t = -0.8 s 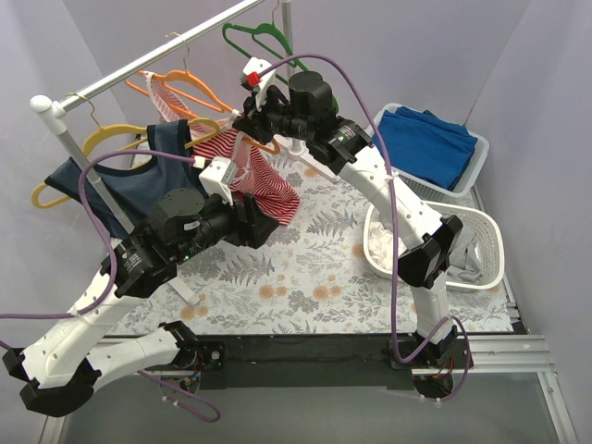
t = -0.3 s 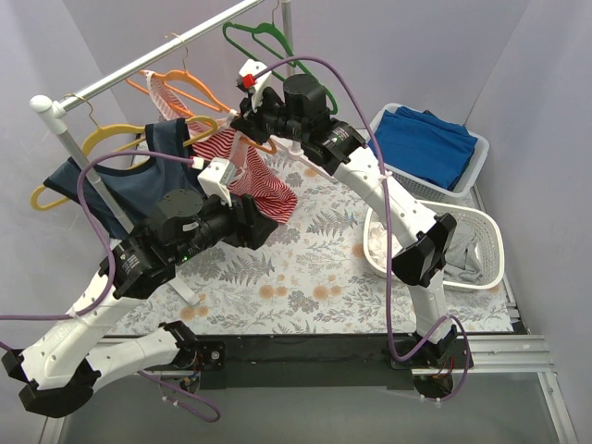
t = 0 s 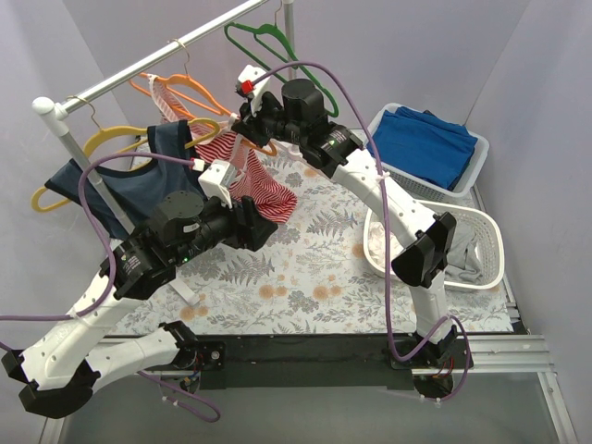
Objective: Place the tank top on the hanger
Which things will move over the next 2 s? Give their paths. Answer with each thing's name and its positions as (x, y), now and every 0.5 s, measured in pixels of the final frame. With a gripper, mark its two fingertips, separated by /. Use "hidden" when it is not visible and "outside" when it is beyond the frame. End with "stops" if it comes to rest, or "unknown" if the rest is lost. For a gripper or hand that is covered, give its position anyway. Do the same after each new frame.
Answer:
robot's left gripper: (254, 217)/(277, 224) (254, 218)/(278, 225) (263, 222)/(287, 229) (272, 233)/(298, 237) (276, 237)/(303, 239)
robot's right gripper: (231, 127)/(233, 124) (230, 123)/(244, 103) (252, 135)/(274, 107) (307, 199)/(335, 178) (332, 248)/(361, 238)

